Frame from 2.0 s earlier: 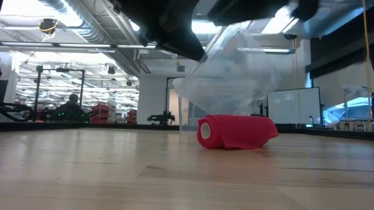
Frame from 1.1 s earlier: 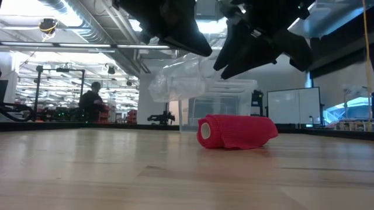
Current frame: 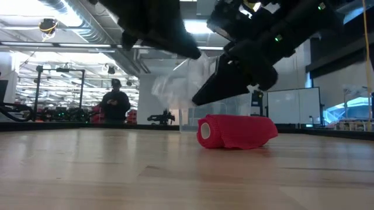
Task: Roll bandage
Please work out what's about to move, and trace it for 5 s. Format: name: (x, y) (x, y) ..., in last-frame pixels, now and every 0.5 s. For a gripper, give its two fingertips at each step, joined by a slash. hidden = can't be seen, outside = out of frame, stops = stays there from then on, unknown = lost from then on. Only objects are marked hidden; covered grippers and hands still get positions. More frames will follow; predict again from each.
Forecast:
clear plastic zip bag: (184, 80) (160, 94) (162, 98) (162, 102) (161, 105) (159, 107) (158, 115) (157, 124) (157, 125) (159, 124) (163, 123)
robot's left gripper: (200, 52)/(200, 52) (163, 61)/(164, 61) (164, 56)/(164, 56) (165, 82)/(167, 82) (166, 78)/(173, 80) (165, 76)/(171, 81) (169, 85)/(172, 88) (164, 84)/(165, 90) (152, 106)/(150, 120) (158, 114)/(157, 127) (163, 120)/(163, 120)
robot's right gripper: (196, 103)/(197, 100) (170, 109)/(175, 108) (170, 121)/(175, 120) (170, 121)/(174, 120) (170, 122)/(174, 121) (170, 123)/(174, 122) (170, 123)/(174, 122) (170, 123)/(174, 122) (170, 125)/(174, 124) (169, 126)/(173, 125) (174, 122)/(177, 120)

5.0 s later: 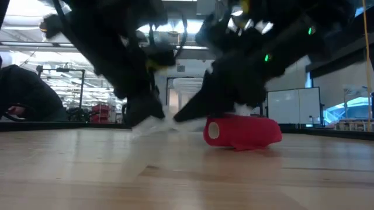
red bandage roll: (242, 132) (240, 132) (240, 132) (240, 132) (240, 132) (240, 132) (240, 132) (240, 132) (240, 132) (248, 116) (258, 95)
clear plastic zip bag: (164, 122) (178, 97) (178, 90) (173, 88) (170, 86) (175, 87) (179, 87) (183, 88) (179, 89) (182, 88) (186, 86)
robot's left gripper: (163, 118)/(163, 118) (171, 78)/(171, 78) (178, 74)/(178, 74) (182, 72)/(182, 72) (180, 45)/(180, 45) (178, 52)/(178, 52) (178, 57)/(178, 57) stops
robot's right gripper: (176, 119)/(178, 117) (188, 17)/(186, 21) (206, 27)/(196, 25) (199, 81)/(190, 70) (206, 108)/(198, 99) (198, 101)/(191, 94) (208, 73)/(194, 66) (268, 39)/(246, 37) (260, 102)/(230, 93) (233, 125)/(213, 115) (230, 137)/(220, 131)

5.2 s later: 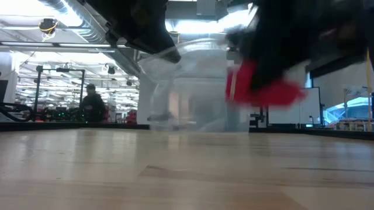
red bandage roll: (262, 86) hidden hidden hidden hidden hidden (219, 8) (218, 18) (241, 1) hidden (237, 6)
clear plastic zip bag: (188, 86) (196, 83) (209, 71) (217, 67) (225, 62) (219, 64) (201, 57) (189, 41) (233, 42) (227, 41) (209, 48)
robot's left gripper: (179, 59)/(179, 59) (185, 56)/(185, 56) (195, 39)/(195, 39) (200, 34)/(200, 34) (206, 24)/(207, 24) (204, 26)/(204, 26) (202, 27)/(202, 27) (212, 5)/(212, 5) (208, 16)/(208, 15) (215, 4)/(215, 4) outside
robot's right gripper: (246, 99)/(239, 98) outside outside outside outside outside outside (201, 11)/(194, 8) outside outside outside

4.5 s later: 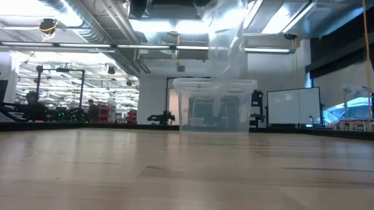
red bandage roll: hidden (237, 6) (233, 37) (230, 67) (230, 85) (237, 88) (242, 95) (242, 95) (240, 101) (234, 97) (227, 86)
clear plastic zip bag: (227, 41) (209, 48) (209, 67) (210, 86) (215, 98) (223, 99) (228, 99) (232, 96) (231, 97) (228, 87) (227, 71)
robot's left gripper: (215, 4)/(215, 4) outside (206, 13)/(206, 13) (198, 50)/(198, 50) (200, 58)/(200, 58) (208, 53)/(208, 53) (225, 38)/(225, 38) (225, 40)/(225, 39) (207, 60)/(207, 59) (227, 30)/(227, 30) (236, 14)/(236, 14)
robot's right gripper: outside outside (215, 32)/(212, 30) (216, 70)/(214, 68) (219, 88)/(216, 84) (217, 77)/(219, 77) (219, 98)/(220, 99) (215, 81)/(213, 92) outside/(233, 18) (307, 66)/(287, 71) (292, 63)/(279, 72)

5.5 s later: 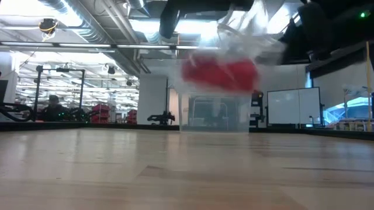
red bandage roll: (220, 74) (290, 56) (273, 86) (244, 113) (293, 91) (280, 104) (273, 93) (285, 58) (223, 105) (231, 113) (233, 129)
clear plastic zip bag: (225, 54) (290, 59) (271, 75) (243, 94) (288, 78) (276, 83) (273, 76) (289, 57) (229, 102) (233, 111) (232, 117)
robot's left gripper: (251, 2)/(251, 2) (232, 24)/(232, 24) (236, 31)/(236, 31) (230, 61)/(230, 61) (258, 17)/(258, 17) (251, 34)/(252, 34) (251, 33)/(252, 33) (201, 46)/(205, 38) outside (238, 77)/(247, 74) (241, 119)/(249, 119)
robot's right gripper: (256, 63)/(264, 64) (333, 46)/(308, 61) (349, 70)/(317, 78) (301, 80)/(289, 78) (325, 70)/(301, 74) (320, 76)/(292, 82) (282, 74)/(278, 74) (294, 52)/(294, 52) (257, 104)/(257, 104) (260, 115)/(260, 115) (259, 116)/(259, 116)

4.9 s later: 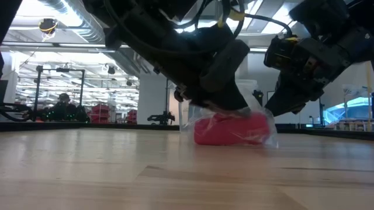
red bandage roll: (232, 129) (233, 124) (228, 104) (235, 96) (245, 92) (209, 94) (214, 89) (219, 91) (225, 93) stops
clear plastic zip bag: (232, 118) (231, 107) (223, 81) (230, 76) (237, 73) (206, 63) (210, 61) (213, 63) (216, 65) (220, 63) (223, 60)
robot's left gripper: (239, 115)/(247, 115) (235, 36)/(242, 28) (200, 42)/(205, 36) (215, 26)/(217, 17) (209, 21)/(209, 21) (209, 12)/(209, 11) (210, 3)/(210, 3) outside (204, 13)/(204, 12) (188, 35)/(189, 34) (190, 16)/(191, 13)
robot's right gripper: (260, 116)/(260, 116) (256, 113)/(256, 113) (251, 56)/(251, 56) (255, 58)/(255, 58) (277, 47)/(270, 52) (284, 41)/(270, 53) (254, 20)/(246, 32) (242, 32)/(236, 42) (240, 24)/(239, 25) (259, 24)/(259, 25) (273, 25)/(272, 25)

